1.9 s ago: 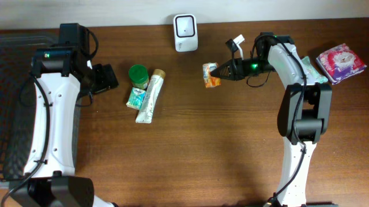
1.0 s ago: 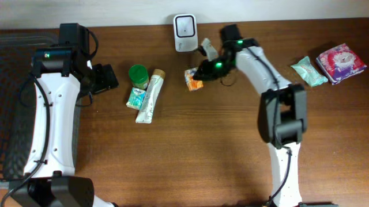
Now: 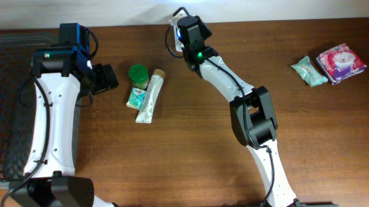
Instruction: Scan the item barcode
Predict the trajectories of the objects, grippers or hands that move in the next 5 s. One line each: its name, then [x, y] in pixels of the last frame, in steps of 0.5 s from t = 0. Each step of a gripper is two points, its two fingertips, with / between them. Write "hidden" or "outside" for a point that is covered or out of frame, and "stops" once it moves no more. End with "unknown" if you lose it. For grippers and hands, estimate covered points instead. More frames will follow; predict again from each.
white tube with gold cap: [150, 97] [150, 97] [150, 97] [150, 97] [155, 98] [201, 91] [201, 95] [202, 98] [204, 99] [207, 100] [206, 97]
mint green wipes pouch: [309, 71] [310, 72] [315, 73] stops
robot's right gripper: [195, 23]/[195, 22] [288, 63]/[300, 61] [196, 50]/[219, 47] [144, 90]/[169, 89] [149, 105]/[158, 106] [192, 94]/[216, 96] [194, 86]/[202, 88] [199, 92]/[201, 93] [206, 92]/[214, 94] [200, 96]/[201, 96] [211, 95]/[212, 95]

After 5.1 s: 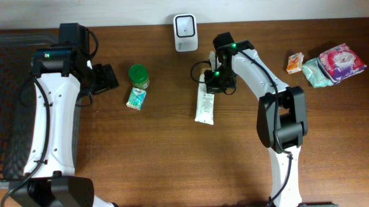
white tube with gold cap: [206, 97] [201, 94] [195, 95] [194, 94] [187, 90] [187, 84] [191, 79] [210, 85] [236, 97] [229, 105] [215, 85]
robot's right gripper: [208, 93]/[209, 93] [200, 91]/[200, 91] [193, 90]/[205, 89] [191, 94]/[198, 94] [184, 85]/[184, 85] [181, 80]/[181, 80] [189, 79]/[189, 79] [201, 79]/[201, 79] [247, 99]/[248, 99] [204, 109]/[218, 107] [220, 108]/[235, 108]

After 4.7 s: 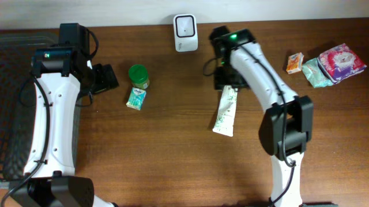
white tube with gold cap: [227, 109] [204, 64] [190, 30] [189, 35] [186, 42] [256, 59] [292, 74] [292, 79] stops
robot's left gripper: [81, 96]/[112, 84] [81, 96]/[112, 84] [81, 96]/[112, 84] [81, 96]/[112, 84] [81, 97]/[112, 84] [81, 97]/[112, 84] [81, 96]/[112, 84] [81, 96]/[112, 84] [81, 96]/[112, 84] [133, 87]/[162, 86] [133, 97]/[153, 99]
robot's right gripper: [220, 90]/[241, 89] [215, 104]/[215, 104] [191, 25]/[191, 25] [181, 40]/[181, 40] [185, 42]/[185, 42] [277, 57]/[277, 57] [292, 79]/[300, 78] [206, 69]/[228, 66] [251, 69]/[277, 67] stops

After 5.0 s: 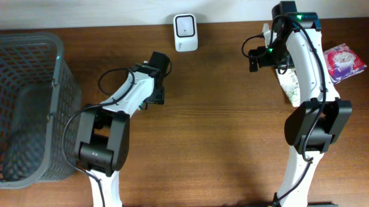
small teal tissue pack: [136, 98] [160, 96] [184, 94] [209, 93] [209, 93] [209, 93] [208, 91] [208, 90] [208, 89] [210, 88] [216, 92]
robot's left gripper: [132, 97]/[153, 99] [149, 105]/[149, 105] [204, 91]/[220, 90] [117, 83]/[148, 79] stops
robot's right gripper: [251, 69]/[277, 67] [251, 69]/[277, 67] [251, 69]/[277, 67] [251, 69]/[277, 67] [226, 59]/[248, 66] [197, 80]/[208, 83] [207, 90]/[207, 90] [199, 83]/[206, 83] [194, 89]/[205, 87] [208, 84]/[208, 84] [227, 92]/[230, 93]

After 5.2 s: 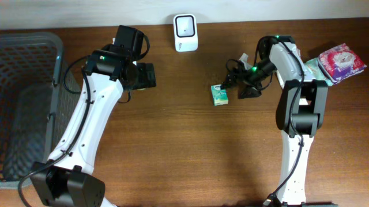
small teal tissue pack: [219, 95] [216, 96] [213, 82] [216, 86] [215, 83] [209, 84] [208, 85] [208, 85] [203, 81] [201, 73] [201, 71]
robot's right gripper: [223, 89]/[238, 97] [219, 92]/[219, 92] [219, 77]/[219, 77] [221, 84]/[222, 85] [227, 90]/[227, 90] [215, 80]/[228, 84] [200, 77]/[217, 77] [203, 82]/[213, 81] [208, 76]/[208, 76] [202, 69]/[202, 69] [202, 69]/[202, 69]

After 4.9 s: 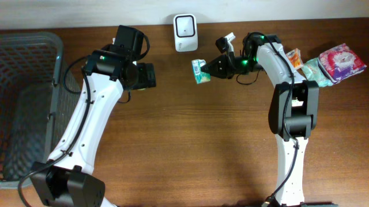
small teal tissue pack: [201, 71] [201, 71] hidden hidden hidden hidden [325, 76] stops
green-lidded jar: [140, 78] [140, 78] [140, 78] [140, 78] [140, 78] [140, 78] [140, 78] [140, 78] [140, 78] [140, 78] [189, 89]
robot's left gripper: [117, 83]/[148, 79] [117, 83]/[148, 79] [117, 83]/[148, 79] [117, 83]/[148, 79] [117, 83]/[148, 79] [117, 83]/[148, 79] [117, 83]/[148, 79] [131, 78]/[161, 72] [119, 62]/[146, 62] [132, 77]/[150, 75] [177, 83]/[195, 86]
robot's right gripper: [202, 69]/[202, 69] [202, 69]/[202, 69] [205, 73]/[206, 73] [185, 21]/[185, 21] [262, 24]/[262, 24] [288, 53]/[313, 61] [222, 45]/[250, 44] stops

